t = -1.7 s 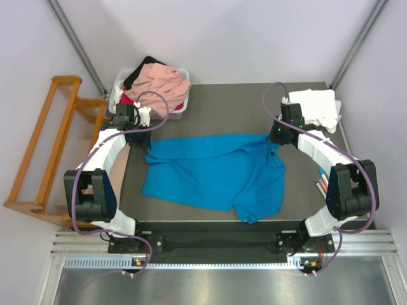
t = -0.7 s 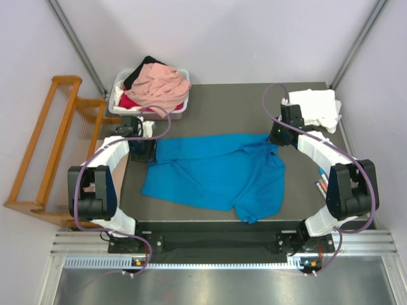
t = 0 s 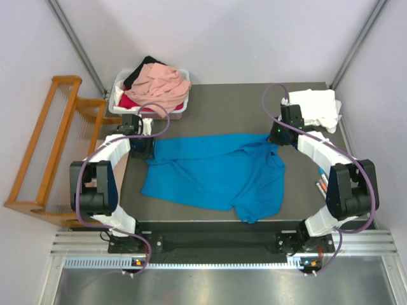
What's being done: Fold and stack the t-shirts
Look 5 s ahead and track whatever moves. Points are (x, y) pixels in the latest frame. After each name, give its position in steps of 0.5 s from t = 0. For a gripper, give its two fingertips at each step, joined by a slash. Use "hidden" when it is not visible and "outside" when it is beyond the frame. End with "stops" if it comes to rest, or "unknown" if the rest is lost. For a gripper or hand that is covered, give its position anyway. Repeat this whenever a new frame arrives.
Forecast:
blue t-shirt: (220, 173) (219, 172) (218, 171) (217, 167) (229, 158) (233, 162) (219, 172) (216, 168) (216, 170) (215, 174) (215, 176)
robot's left gripper: (146, 158)/(154, 158) (149, 157)/(150, 157) (147, 134)/(147, 134) (144, 132)/(144, 132) (106, 99)/(106, 99) (95, 118)/(95, 118) (133, 123)/(133, 123) (137, 115)/(137, 115) (141, 119)/(141, 119) (143, 122)/(143, 122) (144, 123)/(144, 123)
robot's right gripper: (268, 140)/(268, 140) (268, 141)/(268, 141) (268, 137)/(268, 137) (273, 125)/(273, 125) (317, 122)/(317, 122) (366, 118)/(366, 118) (278, 112)/(279, 112) (275, 117)/(275, 117) (275, 127)/(276, 127) (278, 133)/(278, 133) (278, 145)/(278, 145)

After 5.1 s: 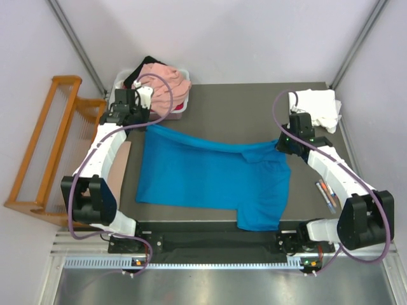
robot's left gripper: (145, 125)/(145, 125) (145, 124)/(145, 124) (143, 116)/(143, 116) (146, 139)/(146, 139) (147, 151)/(147, 151) (143, 150)/(154, 153) (145, 145)/(158, 148) (158, 150)/(169, 152) (159, 145)/(169, 147) (159, 145)/(169, 147) (157, 148)/(167, 150)
robot's right gripper: (277, 147)/(277, 147) (273, 130)/(273, 130) (271, 126)/(271, 126) (274, 141)/(274, 141) (274, 161)/(274, 161) (264, 162)/(281, 167) (265, 144)/(282, 149) (257, 143)/(272, 149) (261, 133)/(276, 139) (274, 138)/(289, 145) (283, 123)/(299, 132)

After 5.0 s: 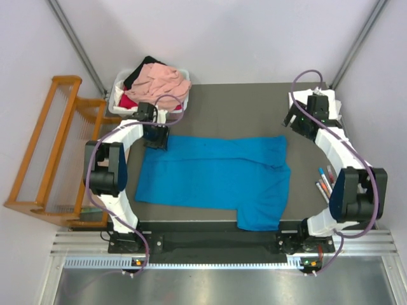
robot's left gripper: (157, 148)/(167, 150) (157, 153)/(166, 154) (156, 152)/(165, 153) (155, 150)/(164, 151) (153, 149)/(163, 150) (142, 159)/(152, 163) (139, 181)/(149, 186) (136, 190)/(145, 195) (137, 189)/(146, 194) stops
robot's right gripper: (283, 123)/(299, 132) (255, 135)/(268, 141) (254, 134)/(269, 139) (267, 136)/(281, 143) (256, 135)/(274, 140) (243, 178)/(264, 175) (244, 221)/(266, 215) (245, 227)/(267, 220) (244, 225)/(258, 220) (247, 220)/(247, 220) (250, 214)/(250, 214)

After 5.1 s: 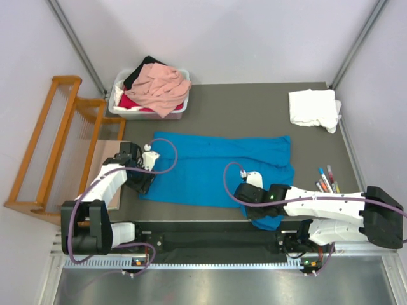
robot's left gripper: (136, 186)/(147, 193) (135, 189)/(147, 197) (138, 193)/(148, 201) (140, 191)/(148, 197) (144, 189)/(145, 190) (140, 178)/(147, 184) (137, 185)/(146, 194) (139, 193)/(147, 201) (141, 190)/(148, 197) (142, 193)/(147, 197) (145, 193)/(145, 193)
robot's right gripper: (250, 213)/(250, 213) (250, 212)/(250, 212) (250, 211)/(250, 211) (246, 210)/(246, 210) (246, 209)/(246, 209) (248, 196)/(248, 196) (255, 210)/(255, 210) (252, 209)/(252, 209) (250, 208)/(250, 208) (249, 207)/(249, 207) (249, 205)/(249, 205)

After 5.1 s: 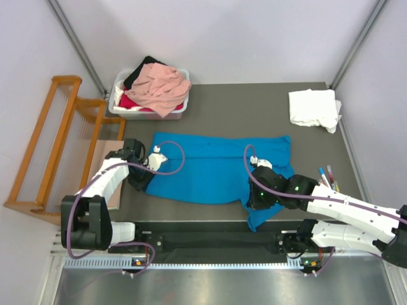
robot's left gripper: (144, 190)/(145, 191) (138, 200)/(139, 201) (143, 172)/(144, 173) (146, 163)/(147, 163) (141, 162)/(154, 172) (142, 165)/(156, 177) (145, 164)/(159, 176) (158, 157)/(172, 170) (156, 164)/(170, 178) stops
robot's right gripper: (248, 205)/(248, 205) (254, 214)/(254, 214) (254, 189)/(254, 189) (257, 173)/(257, 173) (253, 163)/(253, 163) (244, 144)/(265, 144) (241, 175)/(254, 172) (238, 191)/(248, 189) (240, 183)/(249, 182) (242, 181)/(249, 180) (246, 180)/(246, 180)

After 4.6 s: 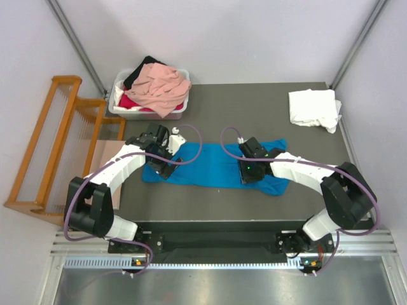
robot's left gripper: (154, 162)/(169, 176) (154, 162)/(168, 176) (151, 164)/(165, 178) (149, 164)/(163, 179) (149, 164)/(163, 179) (149, 164)/(163, 179) (149, 164)/(163, 179) (149, 163)/(163, 178) (150, 163)/(165, 176) (132, 167)/(148, 179) (133, 141)/(152, 151)
robot's right gripper: (243, 182)/(248, 181) (249, 174)/(249, 174) (268, 157)/(268, 157) (286, 153)/(286, 153) (277, 146)/(277, 146) (272, 137)/(275, 138) (276, 133)/(298, 137) (253, 173)/(274, 174) (249, 172)/(270, 174) (253, 172)/(274, 175) (253, 171)/(274, 174)

